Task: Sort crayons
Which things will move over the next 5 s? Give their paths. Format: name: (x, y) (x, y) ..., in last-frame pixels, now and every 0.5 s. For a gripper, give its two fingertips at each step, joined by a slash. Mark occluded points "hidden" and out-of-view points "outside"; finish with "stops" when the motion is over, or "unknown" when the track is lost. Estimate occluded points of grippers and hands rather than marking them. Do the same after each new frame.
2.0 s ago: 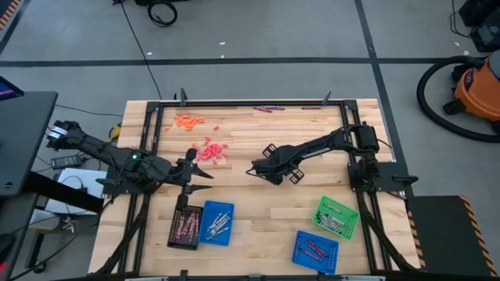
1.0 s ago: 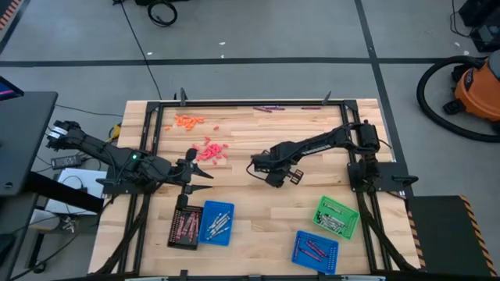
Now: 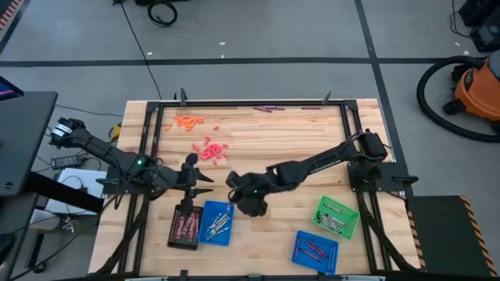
robot's left gripper: (214, 182)/(213, 190) (214, 180)/(214, 188) (214, 180)/(214, 187) (214, 180)/(214, 188) (212, 173)/(212, 181) (214, 166)/(214, 174) (214, 154)/(215, 161) stops
robot's right gripper: (231, 202)/(230, 201) (219, 227)/(218, 226) (222, 223)/(221, 221) (224, 222)/(220, 218) (231, 186)/(228, 182) (245, 147)/(244, 142) (263, 134)/(264, 130) (273, 126)/(274, 122) stops

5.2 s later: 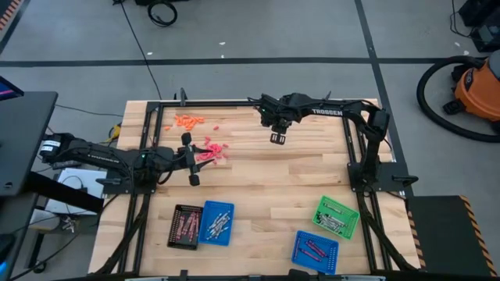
robot's left gripper: (213, 151)/(215, 159) (213, 151)/(215, 159) (213, 151)/(215, 159) (214, 150)/(215, 158) (214, 150)/(215, 158) (214, 151)/(215, 158) (214, 151)/(215, 158) (214, 151)/(215, 158) (214, 151)/(215, 158) (216, 146)/(218, 153) (219, 142)/(221, 149)
robot's right gripper: (276, 129)/(277, 124) (273, 127)/(274, 122) (269, 126)/(270, 122) (258, 124)/(260, 121) (257, 116)/(259, 112) (254, 114)/(259, 109) (255, 110)/(260, 105) (255, 115)/(260, 110) (256, 117)/(260, 113) (251, 114)/(254, 109) (260, 109)/(263, 104)

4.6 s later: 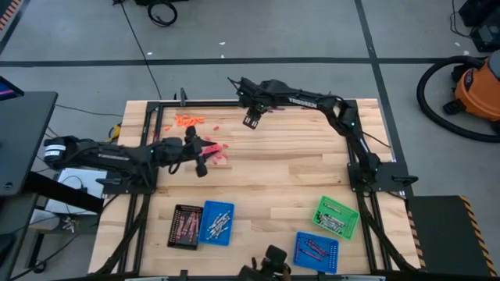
purple crayon: (264, 110) (264, 110) (264, 110) (264, 110) (264, 110) (264, 111) (265, 112) (265, 113) (265, 113) (263, 122) (265, 123)
robot's right gripper: (253, 113)/(255, 108) (258, 108)/(262, 104) (254, 110)/(258, 106) (255, 104)/(260, 101) (260, 110)/(265, 107) (262, 111)/(266, 109) (260, 117)/(264, 115) (259, 122)/(262, 119) (260, 114)/(263, 112) (260, 124)/(263, 122) (262, 125)/(262, 125)

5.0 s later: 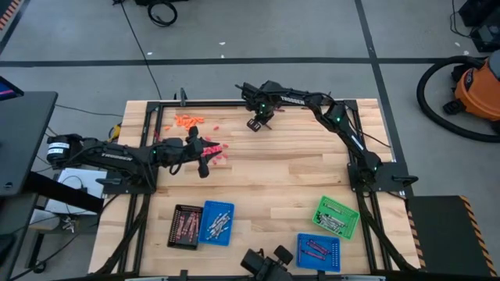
purple crayon: (265, 123) (259, 124) (253, 126) hidden hidden hidden hidden hidden hidden hidden (313, 257)
robot's left gripper: (220, 144)/(222, 151) (220, 144)/(222, 151) (219, 143)/(221, 150) (218, 142)/(221, 148) (221, 147)/(223, 153) (222, 158)/(224, 165) stops
robot's right gripper: (262, 125)/(262, 125) (258, 124)/(258, 124) (251, 126)/(251, 126) (247, 154)/(248, 153) (257, 174)/(257, 172) (272, 209)/(272, 208) (304, 244)/(304, 242) (321, 248)/(321, 246) (315, 252)/(316, 250) (318, 250)/(319, 244) (305, 220)/(306, 213)

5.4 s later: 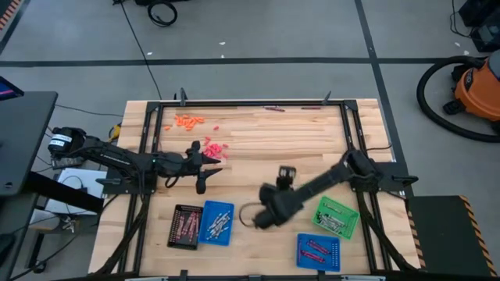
robot's left gripper: (221, 162)/(222, 169) (221, 159)/(222, 166) (218, 147)/(220, 154) stops
robot's right gripper: (282, 184)/(283, 178) (269, 151)/(270, 146) (266, 126)/(268, 121) (268, 107)/(271, 104) (261, 95)/(265, 92) (258, 91)/(261, 89) (263, 102)/(267, 100) (271, 106)/(275, 104) stops

